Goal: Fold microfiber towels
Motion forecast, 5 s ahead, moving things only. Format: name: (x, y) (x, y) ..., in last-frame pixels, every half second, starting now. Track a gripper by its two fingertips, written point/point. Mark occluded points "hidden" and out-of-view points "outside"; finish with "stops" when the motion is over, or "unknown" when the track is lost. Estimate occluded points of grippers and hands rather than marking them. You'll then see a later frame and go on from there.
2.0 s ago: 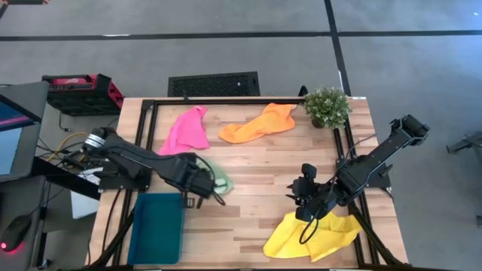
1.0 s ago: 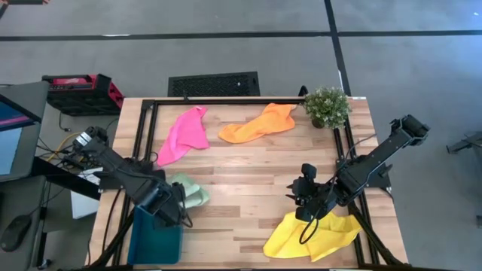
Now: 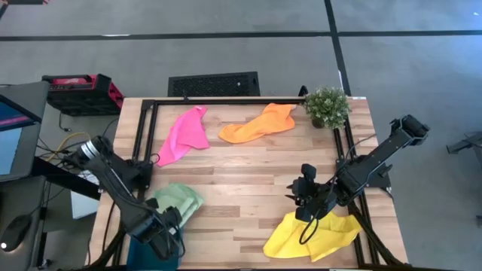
light green towel: (175, 209) (172, 218) (167, 227) (164, 233) stops
robot's left gripper: (160, 233)/(160, 233) (161, 252)/(161, 252) (163, 266)/(163, 266) (166, 265)/(166, 265) (165, 262)/(168, 267) (161, 255)/(164, 260) (163, 259)/(166, 265) (172, 229)/(175, 235) (191, 187)/(193, 193) (190, 162)/(192, 167) (164, 161)/(166, 164)
robot's right gripper: (286, 196)/(287, 188) (286, 197)/(287, 189) (290, 204)/(290, 196) (291, 206)/(291, 197) (291, 207)/(290, 198) (290, 207)/(290, 198) (290, 207)/(290, 198) (290, 207)/(290, 198) (281, 200)/(281, 191) (269, 180)/(269, 172) (266, 170)/(266, 162)

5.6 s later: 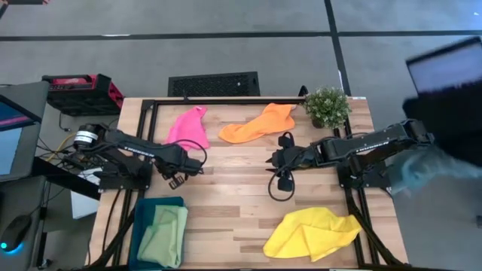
robot's left gripper: (163, 168)/(165, 172) (163, 168)/(165, 171) (161, 162)/(166, 168) (157, 164)/(161, 169) (157, 162)/(162, 167) (157, 165)/(160, 168) (161, 169)/(161, 169) (176, 170)/(176, 170) (183, 167)/(183, 168) (176, 161)/(178, 166) (170, 165)/(171, 170)

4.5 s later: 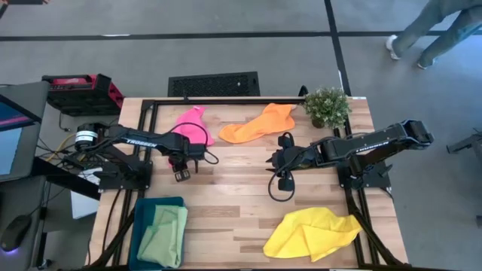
pink towel: (189, 134) (190, 134) (190, 134) (190, 134) (190, 134) (190, 134) (190, 134) (191, 135) (195, 138) (198, 146) (202, 154)
robot's left gripper: (178, 161)/(179, 166) (170, 165)/(171, 170) (172, 167)/(173, 172) (173, 167)/(174, 171) (173, 167)/(174, 172) (170, 167)/(172, 172) (170, 169)/(171, 172) (179, 168)/(179, 168) (190, 163)/(190, 163) stops
robot's right gripper: (266, 170)/(266, 162) (266, 170)/(266, 162) (266, 170)/(266, 162) (267, 170)/(267, 162) (267, 170)/(267, 162) (267, 170)/(266, 162) (267, 170)/(266, 162) (267, 170)/(266, 162) (266, 170)/(265, 162) (257, 171)/(255, 162) (230, 169)/(230, 160)

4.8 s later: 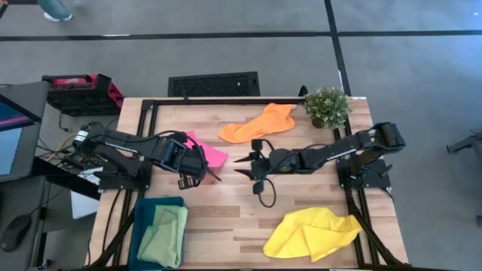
pink towel: (202, 154) (203, 154) (204, 154) (205, 156) (204, 160) (206, 164) (208, 164) (209, 164) (212, 160) (219, 151) (228, 145)
robot's left gripper: (191, 161)/(191, 161) (193, 161)/(193, 161) (196, 162)/(196, 162) (200, 162)/(200, 162) (200, 162)/(200, 162) (193, 162)/(193, 162) (191, 163)/(191, 163) (191, 163)/(191, 163) (192, 162)/(192, 162) (191, 152)/(191, 152) (192, 113)/(192, 113)
robot's right gripper: (235, 170)/(234, 161) (222, 168)/(222, 160) (214, 167)/(214, 158) (214, 164)/(214, 156) (220, 164)/(220, 156) (225, 163)/(224, 157) (228, 163)/(227, 160) (231, 164)/(230, 161) (237, 154)/(237, 154) (255, 145)/(255, 145) (269, 115)/(270, 115)

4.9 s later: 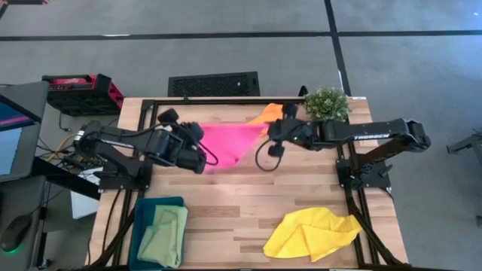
pink towel: (225, 143) (237, 152) (248, 161) (258, 170) stops
robot's left gripper: (193, 123)/(193, 123) (196, 117)/(196, 117) (199, 164)/(199, 164) (219, 190)/(219, 190) (235, 202)/(235, 202) (249, 205)/(249, 206) (257, 202)/(256, 208) stops
robot's right gripper: (265, 124)/(266, 123) (275, 115)/(275, 115) (280, 159)/(280, 159) (283, 181)/(283, 180) stops

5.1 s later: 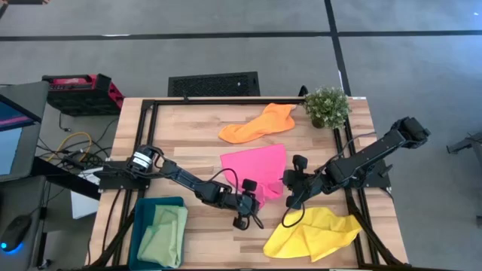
robot's left gripper: (261, 204)/(259, 209) (261, 206)/(260, 211) (258, 208)/(258, 208) (247, 210)/(247, 210) (234, 218)/(234, 218) (239, 197)/(239, 197) (234, 177)/(234, 177) (233, 169)/(233, 169) (234, 163)/(236, 167) (234, 164)/(236, 170) (234, 170)/(236, 176)
robot's right gripper: (279, 182)/(280, 181) (279, 182)/(279, 181) (279, 182)/(279, 181) (284, 190)/(284, 190) (293, 204)/(292, 203) (290, 191)/(290, 191) (289, 179)/(289, 179) (292, 175)/(292, 174) (290, 174)/(292, 170) (291, 189)/(292, 180) (291, 197)/(290, 188)

